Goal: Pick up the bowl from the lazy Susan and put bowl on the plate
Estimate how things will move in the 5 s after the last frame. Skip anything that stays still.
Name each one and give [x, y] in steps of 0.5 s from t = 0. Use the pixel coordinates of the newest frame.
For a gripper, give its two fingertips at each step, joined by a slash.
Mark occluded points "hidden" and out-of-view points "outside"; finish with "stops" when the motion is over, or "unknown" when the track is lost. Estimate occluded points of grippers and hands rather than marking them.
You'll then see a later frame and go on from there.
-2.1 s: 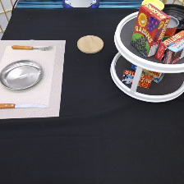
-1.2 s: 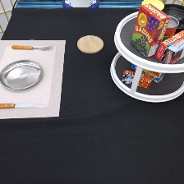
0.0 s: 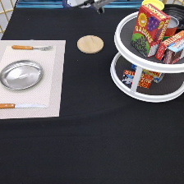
black bowl: [174, 17] [174, 17] [174, 17] [174, 17] [174, 17] [171, 16] [164, 15] [161, 15] stops
red raisins box: [150, 30] [150, 30] [150, 30] [150, 30] [151, 31] [155, 33] [163, 35] [168, 36] stops
green parmesan cheese can: [149, 18] [149, 18] [149, 18] [149, 18] [149, 19] [149, 21] [149, 24] [150, 25] stops
gripper: [103, 11]/[127, 1] [107, 24]/[128, 10] [109, 34]/[127, 19] [110, 38]/[127, 25] [111, 41]/[128, 28] [111, 44]/[129, 31] [112, 52]/[130, 38] [112, 54]/[130, 40] [110, 44]/[128, 28] [109, 37]/[126, 21] [109, 36]/[125, 21]

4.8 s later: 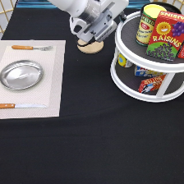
black bowl: [161, 15] [161, 15] [159, 15] [155, 16] [148, 19] [144, 21] stops
red raisins box: [168, 36] [168, 36] [171, 36] [177, 36] [182, 35] [182, 34] stops
green parmesan cheese can: [150, 25] [150, 25] [151, 26] [154, 28] [160, 31] [165, 32] stops
gripper: [108, 36]/[123, 21] [113, 36]/[129, 21] [112, 39]/[128, 25] [109, 43]/[126, 30] [110, 50]/[128, 38] [114, 54]/[132, 44] [108, 49]/[127, 36] [108, 32]/[129, 14] [107, 20]/[128, 2] [112, 16]/outside [118, 19]/[141, 5]

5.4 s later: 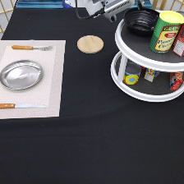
black bowl: [143, 22] [143, 22] [143, 22] [143, 22] [143, 20] [138, 15] [123, 10] [98, 15] [76, 20] [59, 27] [42, 36]
gripper: [116, 20]/[139, 8] [116, 21]/[140, 13] [113, 22]/[137, 16] [119, 21]/[130, 19] [124, 20]/[125, 20] [121, 11]/[122, 10] [102, 6]/[103, 6] [78, 10]/[79, 10] [58, 13]/[58, 13] [43, 18]/[44, 19] [32, 25]/[33, 25]

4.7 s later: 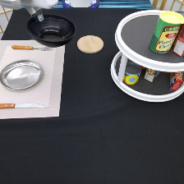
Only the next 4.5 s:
black bowl: [52, 30] [35, 40] [23, 55] [16, 67] [12, 71] [11, 73] [14, 71] [17, 71] [17, 74] [17, 74]
gripper: [39, 21]/[39, 21] [28, 28]/[28, 28] [22, 41]/[22, 41] [22, 54]/[21, 54] [18, 59]/[18, 60] [17, 60]/[17, 61] [21, 59]/[21, 59] [25, 59]/[24, 60] [25, 63]/[24, 64] [23, 54]/[18, 61]

